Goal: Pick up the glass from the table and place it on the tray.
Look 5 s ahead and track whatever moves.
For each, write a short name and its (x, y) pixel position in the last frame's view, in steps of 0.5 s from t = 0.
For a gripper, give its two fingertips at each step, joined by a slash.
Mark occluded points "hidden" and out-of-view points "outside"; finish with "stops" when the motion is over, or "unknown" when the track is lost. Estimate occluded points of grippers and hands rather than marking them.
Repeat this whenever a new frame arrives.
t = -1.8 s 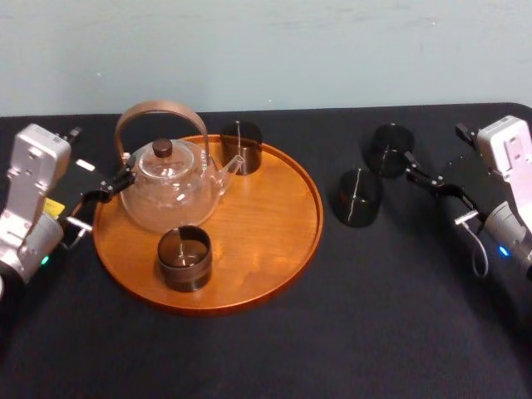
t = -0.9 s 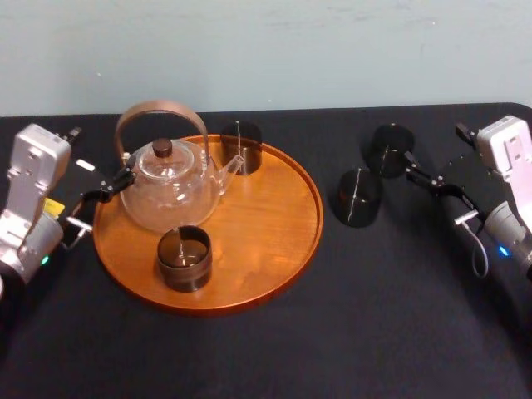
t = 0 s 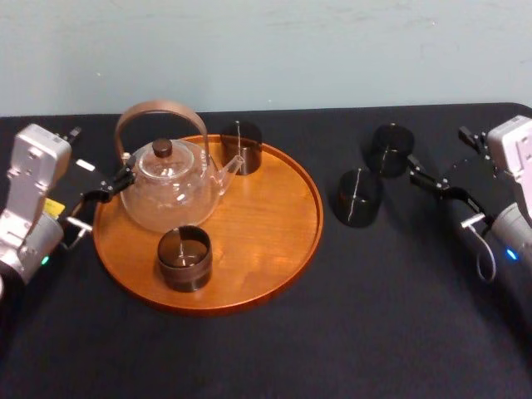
robot's right gripper: (414, 161)/(461, 137) (408, 190)/(454, 163) (379, 223)/(420, 194) (365, 213)/(404, 187) (363, 217)/(401, 195) (355, 213)/(392, 193) (347, 208)/(383, 187) (340, 205)/(375, 185) stops

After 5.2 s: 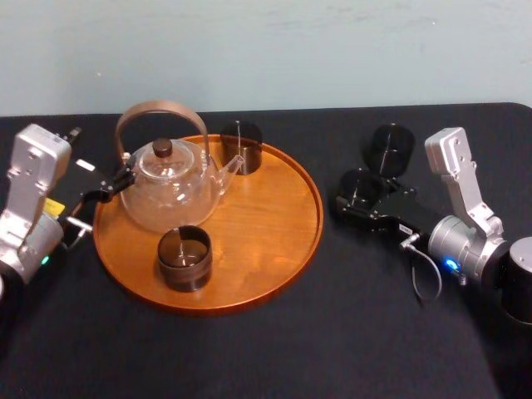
smoky glass cup: (359, 198) (359, 198) (359, 198) (358, 198) (357, 193) (355, 182) (349, 175) (335, 175) (314, 182) (290, 192) (270, 204)
robot's right gripper: (341, 203)/(373, 185) (341, 203)/(373, 185) (341, 203)/(373, 185) (341, 203)/(373, 185) (339, 198)/(370, 180) (338, 189)/(369, 170) (333, 179)/(365, 160) (318, 182)/(349, 160) (294, 191)/(323, 166) (272, 202)/(301, 175) (250, 217)/(278, 187)

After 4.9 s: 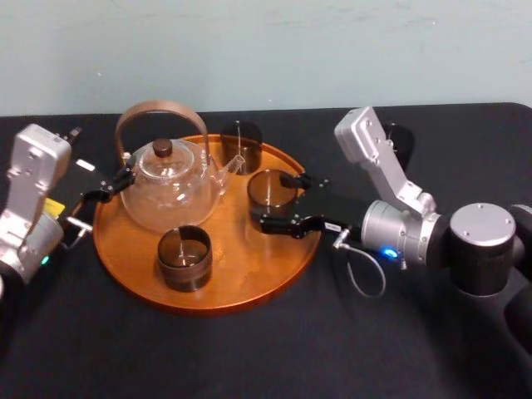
smoky glass cup: (272, 201) (261, 216) (250, 230) (241, 240) stops
robot's right gripper: (255, 213)/(282, 184) (237, 230)/(263, 199) (229, 244)/(255, 213) (225, 255)/(250, 223) (222, 259)/(247, 227) (224, 262)/(249, 229) (225, 261)/(252, 226) (237, 262)/(264, 227) (260, 261)/(289, 226) (313, 213)/(347, 185) (348, 184)/(384, 161)

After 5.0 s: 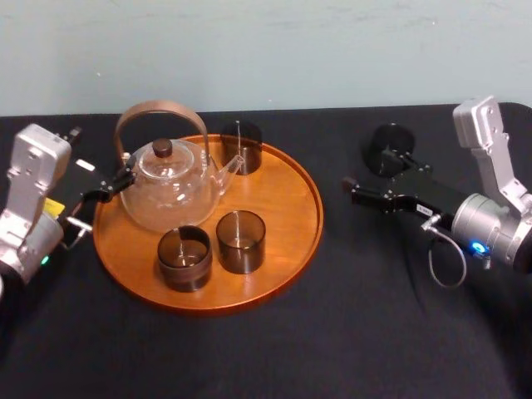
robot's right gripper: (348, 184)/(384, 161) (353, 193)/(389, 170) (381, 194)/(419, 176) (408, 167)/(448, 153) (411, 155)/(449, 144) (393, 160)/(430, 148) (387, 158)/(424, 146) (383, 155)/(420, 144) (382, 149)/(418, 138) (381, 148)/(417, 138) (377, 148)/(413, 139)

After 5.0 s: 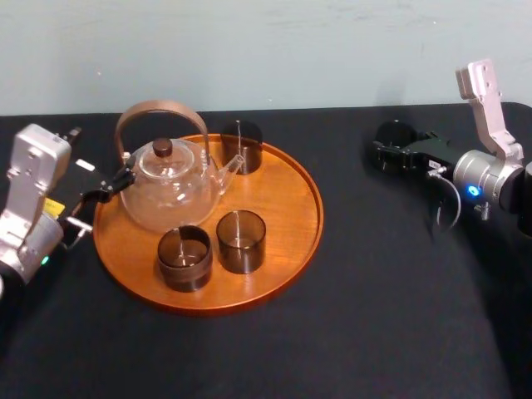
smoky glass cup: (394, 147) (393, 147) (386, 145) (373, 142) (361, 138) (327, 149) (309, 158) (296, 166) (290, 175) (285, 180) (284, 181)
robot's right gripper: (377, 148)/(413, 139) (379, 148)/(411, 139) (378, 148)/(410, 139) (371, 142)/(402, 132) (346, 141)/(377, 127) (314, 153)/(344, 136) (295, 163)/(324, 145) (281, 172)/(310, 153) (276, 181)/(303, 162) (271, 187)/(298, 167) (270, 188)/(300, 166)

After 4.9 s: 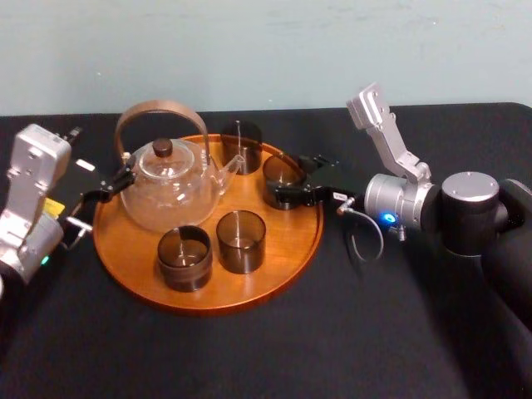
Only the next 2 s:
robot's right gripper: (270, 188)/(300, 166) (279, 192)/(309, 172) (305, 195)/(336, 175) (364, 143)/(400, 127) (380, 126)/(418, 113)

